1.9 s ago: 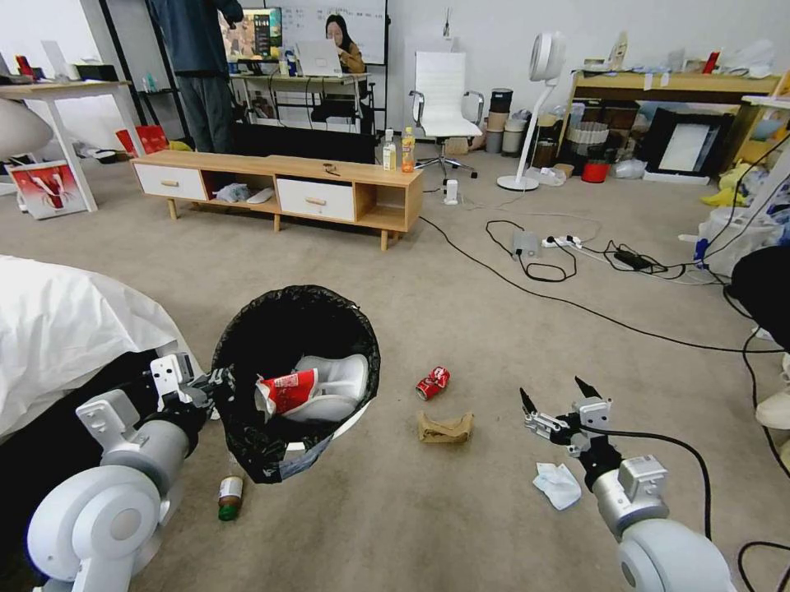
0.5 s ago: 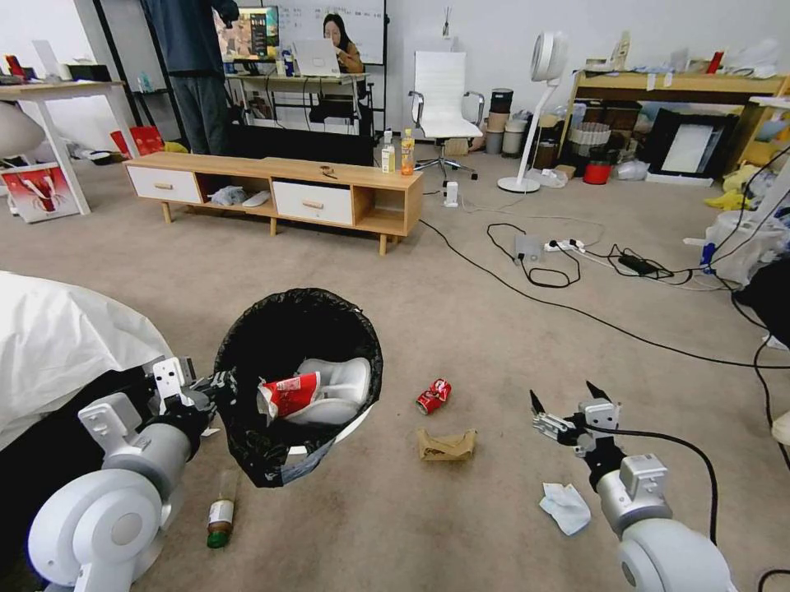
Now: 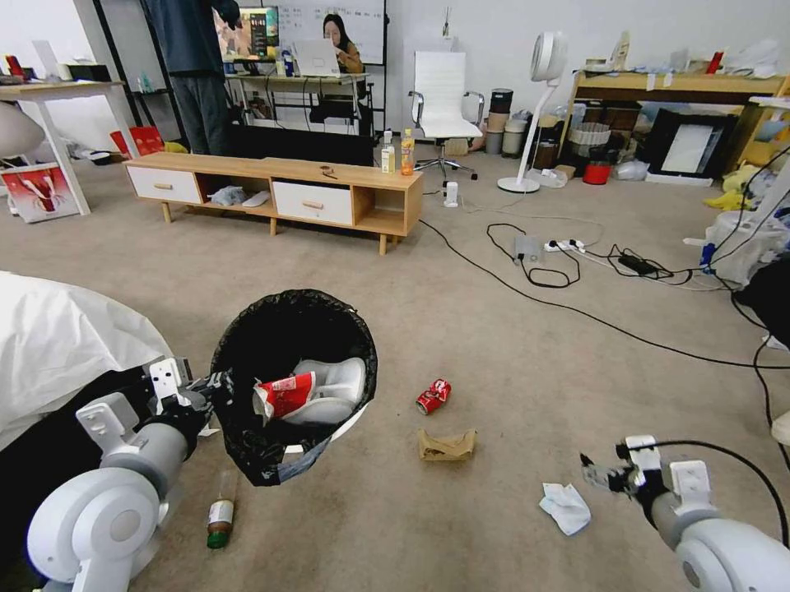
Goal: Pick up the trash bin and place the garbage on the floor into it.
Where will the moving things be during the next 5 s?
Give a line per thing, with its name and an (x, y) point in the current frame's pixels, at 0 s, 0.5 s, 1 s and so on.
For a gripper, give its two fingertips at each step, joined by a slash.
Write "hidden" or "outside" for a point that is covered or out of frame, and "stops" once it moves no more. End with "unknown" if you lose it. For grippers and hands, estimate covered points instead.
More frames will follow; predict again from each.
trash bin with black liner: (294, 384) (296, 387) (298, 392) (299, 394) (300, 395) (300, 396) (301, 397) stops
light blue face mask: (565, 508) (565, 508) (565, 508) (565, 508) (565, 508) (565, 508) (565, 508) (565, 508) (565, 507) (561, 506) (563, 484)
robot's left gripper: (232, 364)/(233, 364) (234, 369)/(235, 368) (237, 372)/(238, 372) (238, 373)/(240, 373) (237, 374)/(239, 374) (238, 375)/(239, 375) (239, 377)/(240, 376) stops
robot's right gripper: (641, 455)/(583, 459) (633, 518)/(580, 517) (603, 519)/(555, 517) (606, 512)/(560, 509) (602, 507)/(557, 503) (597, 515)/(553, 508) (602, 514)/(559, 507) (595, 518)/(553, 511) (592, 515)/(553, 509) (579, 513)/(562, 511) (574, 508)/(573, 508)

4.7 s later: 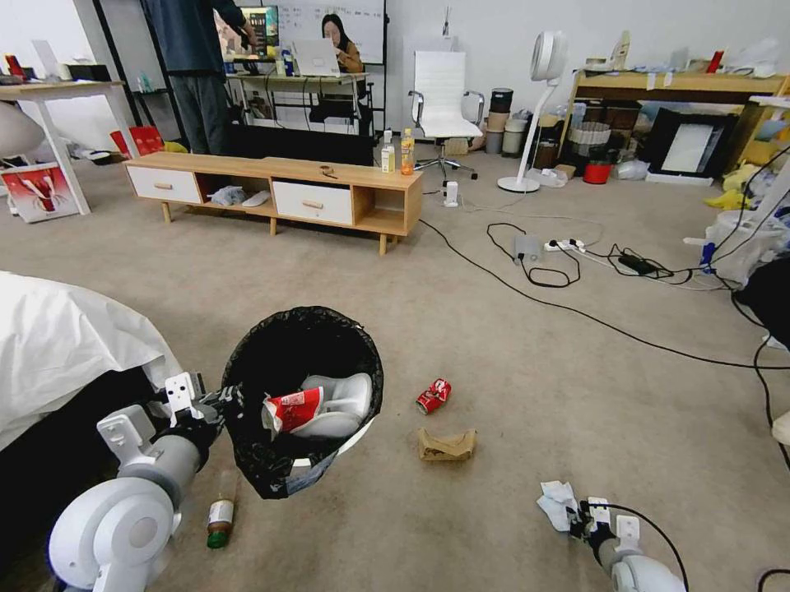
trash bin with black liner: (304, 400) (305, 403) (307, 407) (309, 411) (312, 415) (315, 410) stops
light blue face mask: (559, 506) (565, 470) (572, 435) (515, 385) (416, 326) (338, 320) (300, 365) (314, 383) (348, 381) (349, 388) (351, 390)
robot's left gripper: (242, 379)/(243, 378) (243, 379)/(244, 379) (245, 384)/(246, 384) (250, 396)/(251, 396) (252, 388)/(253, 388) (260, 380)/(261, 380) (265, 384)/(266, 384) (259, 385)/(260, 385) stops
robot's right gripper: (576, 512)/(569, 511) (576, 503)/(576, 503) (591, 459)/(591, 459) (552, 367)/(552, 367) (435, 308)/(435, 308) (358, 308)/(358, 308) (321, 358)/(320, 358) (321, 376)/(320, 376) (371, 354)/(356, 367) (387, 358)/(351, 386) (385, 359)/(345, 389)

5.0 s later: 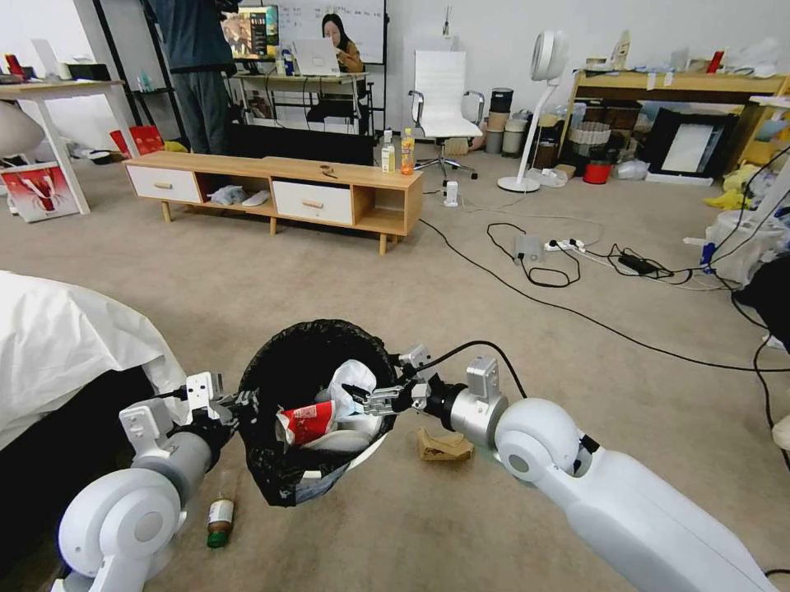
trash bin with black liner: (318, 411) (313, 408) (308, 405) (308, 402) (306, 400) (308, 400) (309, 398) (310, 396) (308, 391) (304, 380) (299, 372)
light blue face mask: (351, 390) (345, 387) (339, 385) (338, 381) (336, 379) (338, 379) (339, 377) (341, 374) (342, 366) (341, 354) (338, 345)
plastic bottle with green cap: (222, 509) (222, 509) (222, 509) (222, 509) (222, 509) (237, 503) (265, 491) (289, 480) (305, 474) (320, 470) (321, 470)
robot's left gripper: (258, 385)/(259, 385) (254, 387)/(255, 387) (247, 381)/(248, 381) (244, 377)/(245, 377) (244, 376)/(245, 376) (245, 376)/(246, 376) (245, 373)/(246, 373) (246, 370)/(247, 370) (242, 362)/(244, 362) (236, 348)/(237, 348) (230, 342)/(232, 342)
robot's right gripper: (385, 359)/(345, 389) (416, 277)/(370, 308) (522, 266)/(471, 281) (576, 334)/(522, 347) (565, 360)/(513, 373) (562, 361)/(510, 373) (558, 363)/(507, 376) (554, 365)/(503, 378) (550, 369)/(500, 382) (546, 375)/(497, 388) (524, 384)/(478, 398)

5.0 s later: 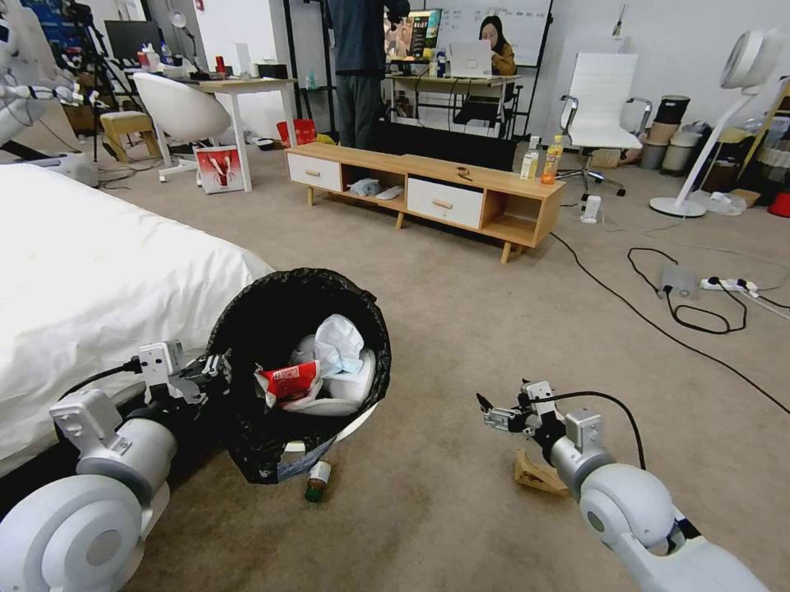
plastic bottle with green cap: (321, 470) (341, 466) (361, 462) (375, 460) (378, 460) (388, 460) (409, 460) (418, 460) (425, 461) (444, 463) (454, 464)
robot's right gripper: (524, 384)/(478, 398) (524, 387)/(478, 401) (518, 390)/(474, 403) (509, 396)/(466, 410) (510, 397)/(468, 411) (507, 396)/(465, 411) (507, 396)/(465, 411) stops

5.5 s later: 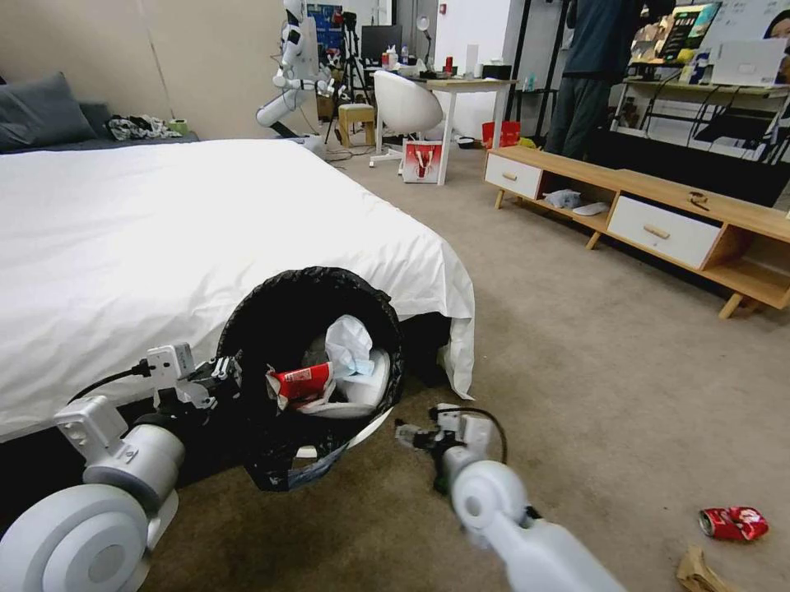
robot's right gripper: (440, 430)/(396, 424) (437, 456)/(393, 448) (453, 469)/(409, 460) (467, 473)/(424, 463) (468, 477)/(426, 466) (469, 472)/(429, 460) (472, 468)/(433, 457) (477, 469)/(438, 458) (473, 471)/(435, 462) stops

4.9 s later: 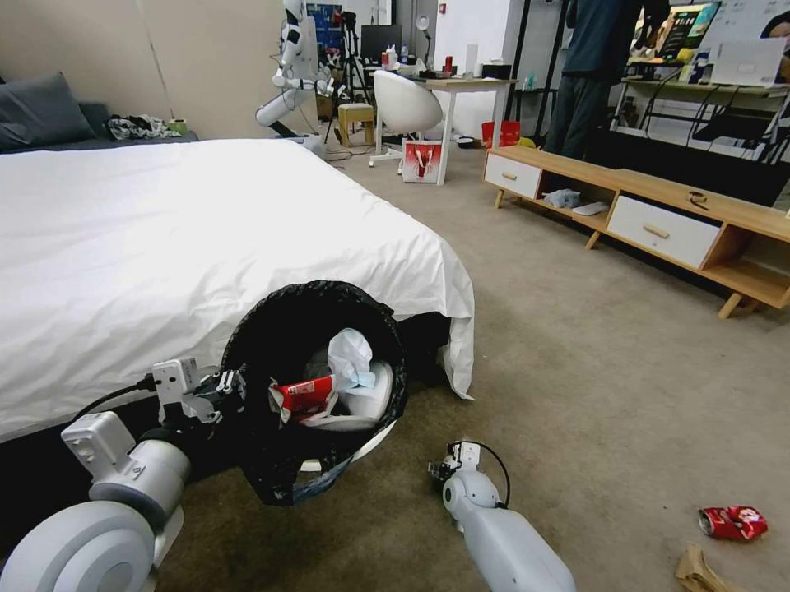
trash bin with black liner: (315, 390) (315, 390) (316, 391) (316, 391) (316, 392) (315, 392) (311, 393) (330, 411) (355, 433) (375, 450) (375, 451)
light blue face mask: (352, 360) (352, 360) (352, 360) (352, 360) (352, 361) (352, 361) (347, 363) (363, 386) (385, 413) (402, 436) (402, 436)
plastic bottle with green cap: (454, 464) (454, 464) (455, 464) (459, 465) (467, 467) (475, 462) (523, 408) (497, 381) (450, 364) (408, 358) (387, 395)
robot's left gripper: (245, 357)/(246, 356) (245, 357)/(247, 357) (246, 357)/(247, 357) (246, 358)/(247, 357) (246, 358)/(247, 358) (246, 359)/(248, 358) (241, 360)/(243, 360) (264, 384)/(266, 383) (312, 420)/(313, 420) (320, 420)/(321, 420) (322, 419)/(323, 418)
robot's right gripper: (475, 471)/(436, 463) (473, 473)/(435, 466) (482, 472)/(444, 465) (492, 473)/(453, 466) (481, 470)/(461, 466) (481, 464)/(471, 462) (521, 427)/(509, 425) (518, 272)/(503, 274) (438, 295)/(425, 305) (400, 356)/(389, 366) (381, 392)/(371, 402)

